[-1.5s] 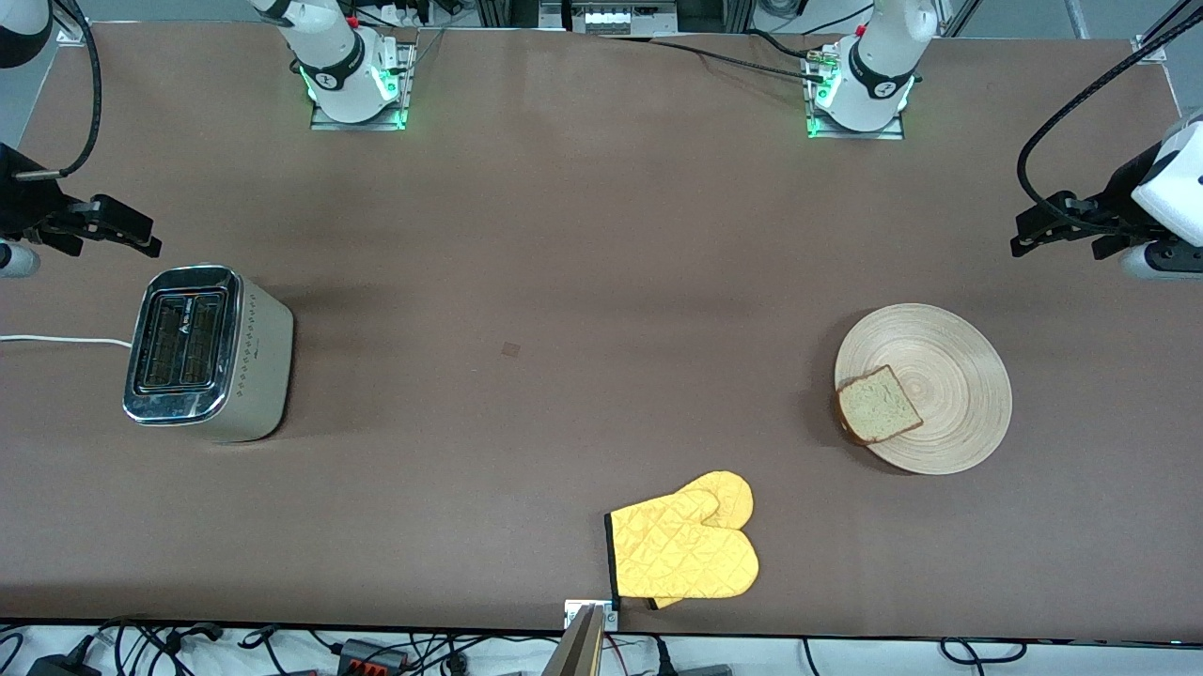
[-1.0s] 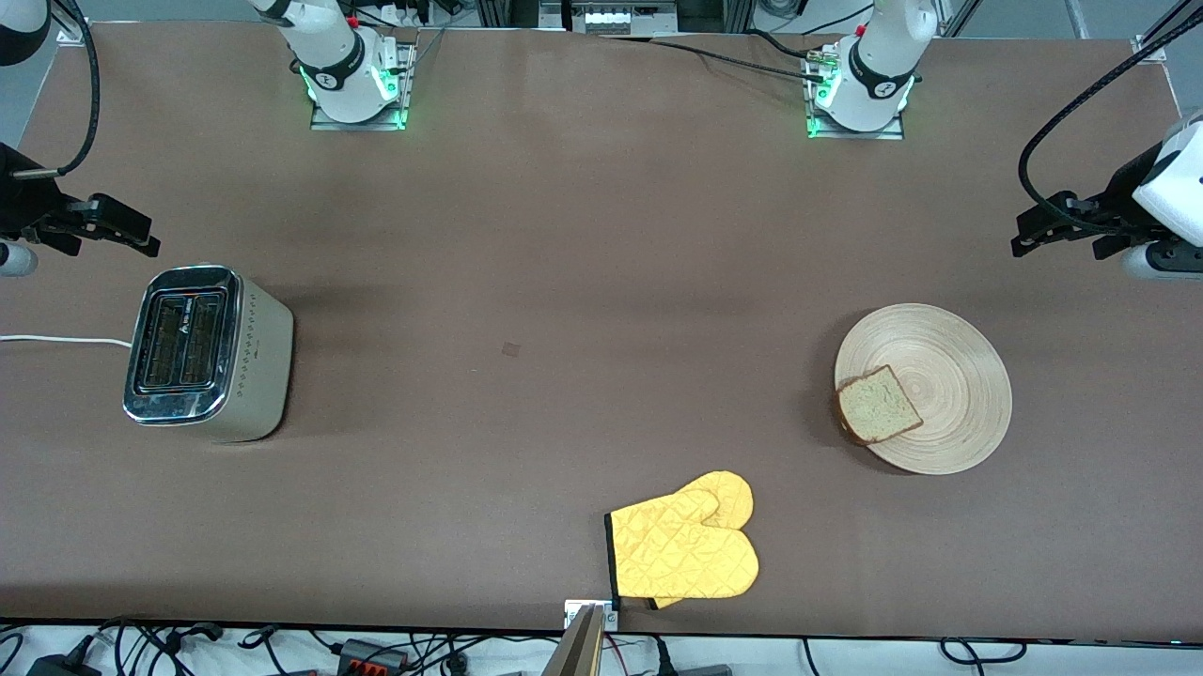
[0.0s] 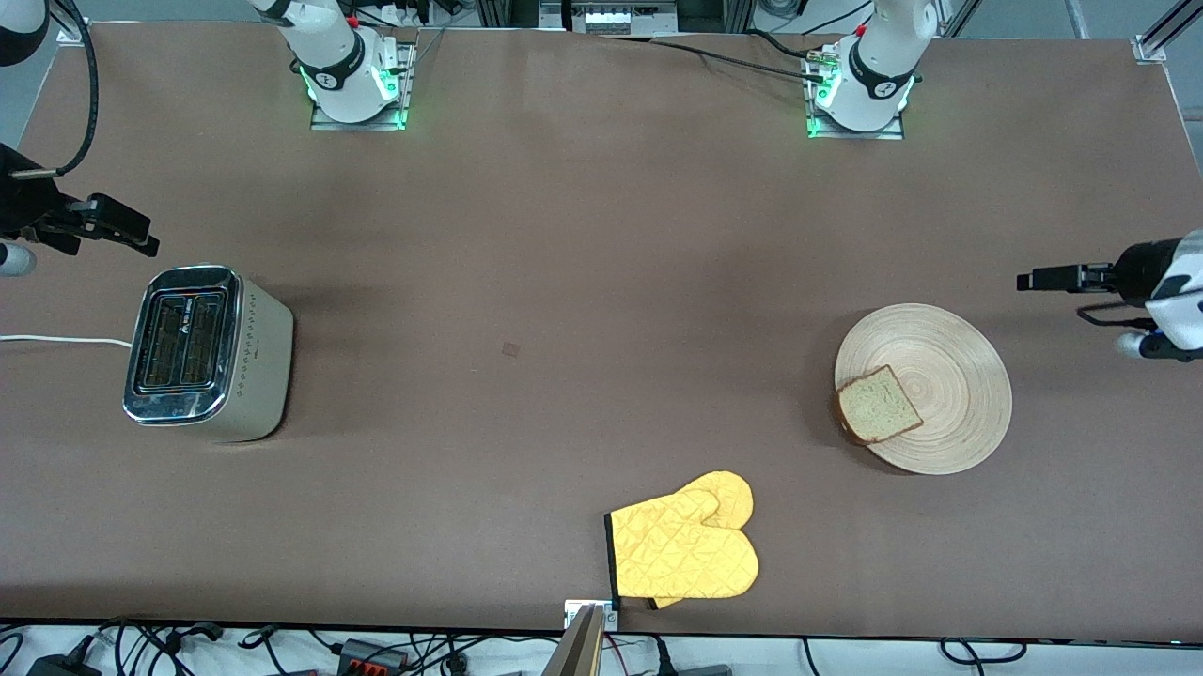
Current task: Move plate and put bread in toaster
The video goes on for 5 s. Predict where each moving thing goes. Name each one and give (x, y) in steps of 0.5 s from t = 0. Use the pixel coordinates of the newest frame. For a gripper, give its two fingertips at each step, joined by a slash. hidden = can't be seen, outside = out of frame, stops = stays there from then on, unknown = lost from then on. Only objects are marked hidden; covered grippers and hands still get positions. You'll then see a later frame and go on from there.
round wooden plate: (923, 389) (923, 389) (923, 389) (923, 389) (923, 389) (915, 381) (839, 375) (763, 369) (698, 359) (657, 344) (637, 336)
slice of bread: (878, 406) (878, 406) (878, 406) (878, 406) (878, 405) (859, 383) (782, 373) (706, 363) (640, 351) (601, 333) (583, 325)
robot's left gripper: (1021, 282)/(1074, 283) (1031, 328)/(1060, 333) (1019, 355)/(1032, 367) (1000, 366)/(1006, 376) (982, 371)/(983, 375) (979, 367)/(979, 368) (930, 357)/(930, 358) (823, 359)/(823, 360) (750, 353)/(751, 354) (703, 335)/(705, 337) (722, 341)/(734, 353)
robot's right gripper: (88, 250)/(159, 251) (96, 256)/(165, 257) (180, 271)/(247, 264) (224, 296)/(290, 285) (233, 304)/(300, 291) (236, 309)/(304, 301) (236, 306)/(304, 297) (245, 298)/(311, 289) (253, 301)/(319, 291) (316, 315)/(376, 303) (366, 320)/(418, 310)

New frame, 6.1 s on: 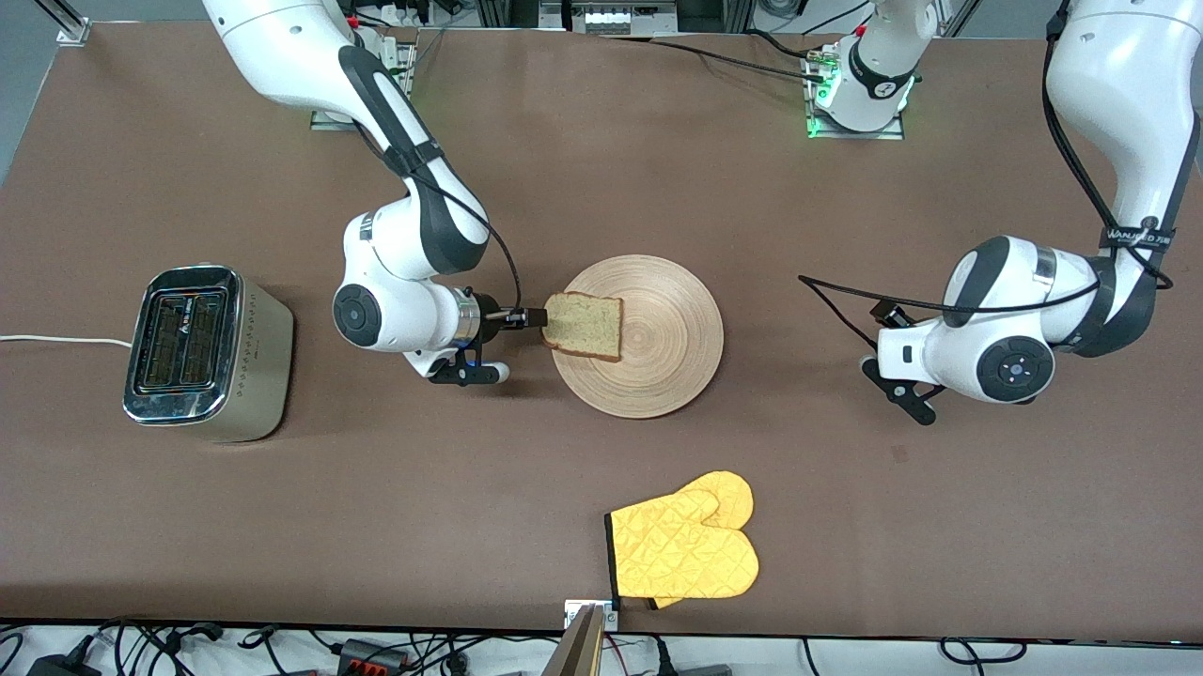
slice of bread: (583, 325) (583, 325) (583, 325) (581, 331) (518, 333) (386, 336) (286, 335) (220, 330) (156, 325) (165, 327) (165, 329)
robot's left gripper: (883, 317)/(924, 353) (918, 303)/(976, 335) (983, 277)/(1058, 305) (1015, 259)/(1096, 269) (999, 228)/(1077, 228) stops
robot's right gripper: (503, 320)/(544, 319) (528, 321)/(563, 324) (542, 321)/(560, 323) (552, 327)/(557, 327) (501, 326)/(505, 325) (342, 324)/(348, 325) (216, 314)/(223, 315) (122, 306)/(129, 306) (121, 313)/(128, 313) (133, 314)/(140, 314) (133, 319)/(140, 319)

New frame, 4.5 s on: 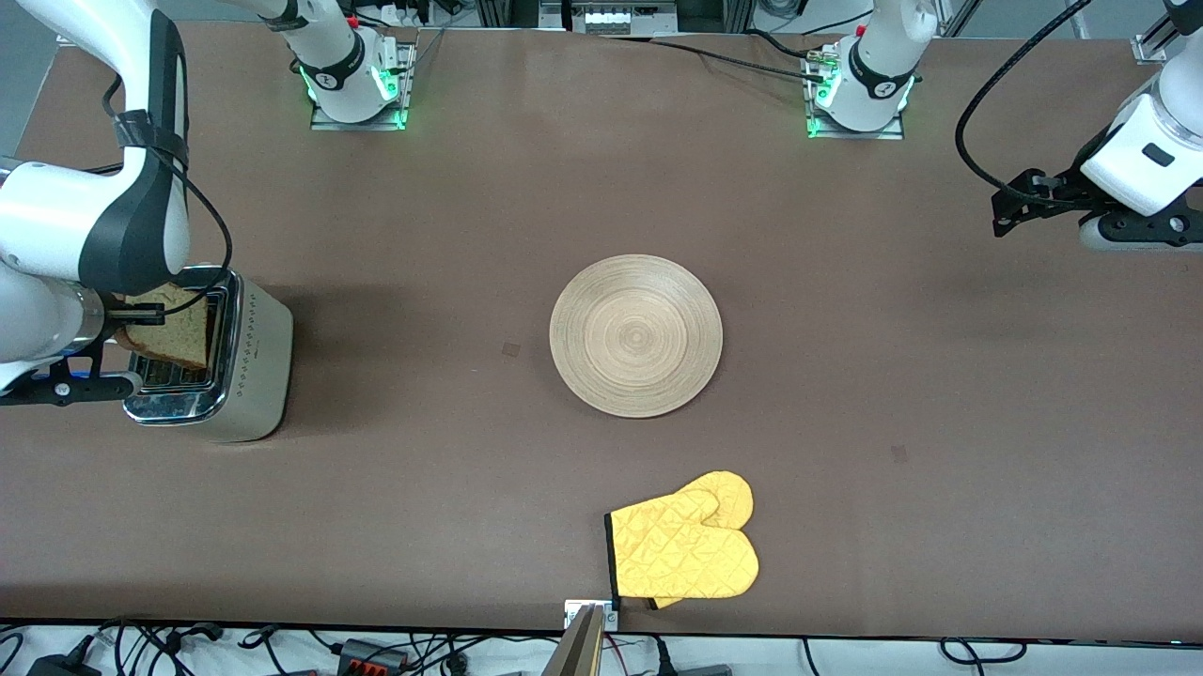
robot's left gripper: (999, 230)/(1078, 230) (999, 230)/(1077, 230) (996, 227)/(1074, 228) (995, 227)/(1074, 227) (995, 226)/(1074, 227) (997, 228)/(1076, 229) (982, 237)/(1060, 239) (982, 238)/(1060, 240) (973, 219)/(1049, 221) (970, 207)/(1045, 210) (974, 223)/(1050, 226)
robot's right gripper: (133, 314)/(140, 314) (133, 320)/(140, 320) (148, 326)/(155, 326) (165, 330)/(171, 330) (157, 333)/(200, 333) (139, 320)/(210, 319) (134, 317)/(205, 316) (119, 326)/(188, 323) (75, 326)/(149, 325) (64, 320)/(138, 322) (64, 303)/(137, 305)

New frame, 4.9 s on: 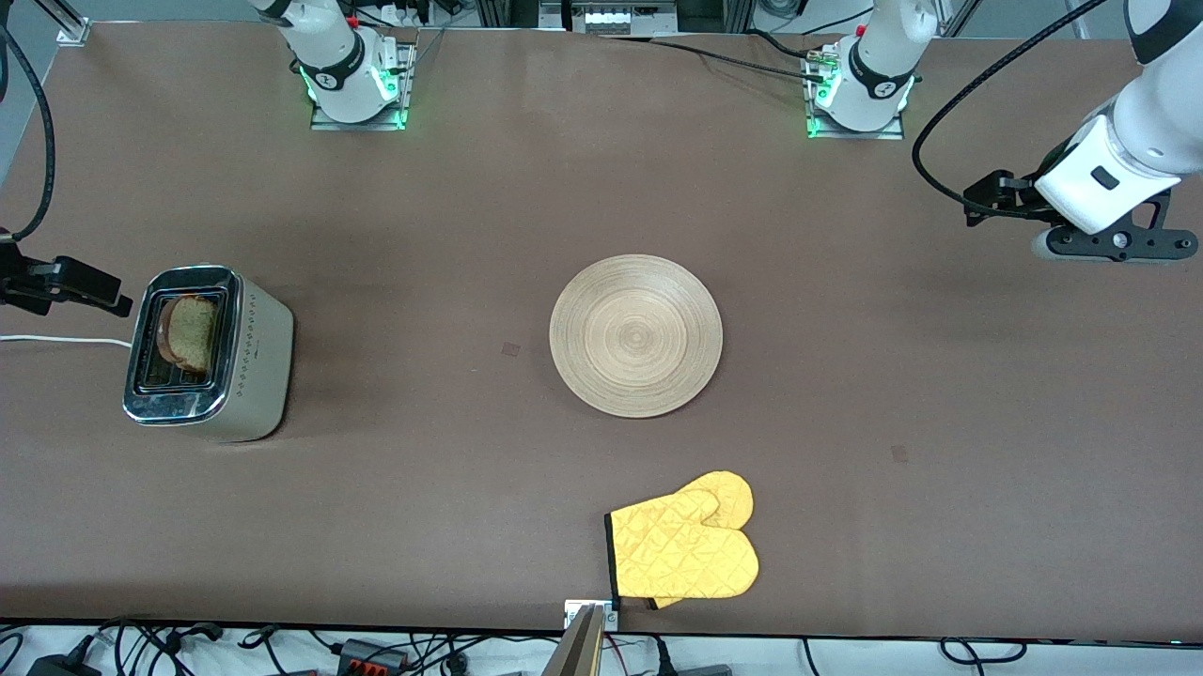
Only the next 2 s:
robot's left gripper: (972, 218)/(1048, 221) (989, 229)/(1068, 231) (989, 250)/(1068, 252) stops
robot's right gripper: (61, 308)/(134, 309) (86, 263)/(157, 264) (89, 231)/(160, 232) stops

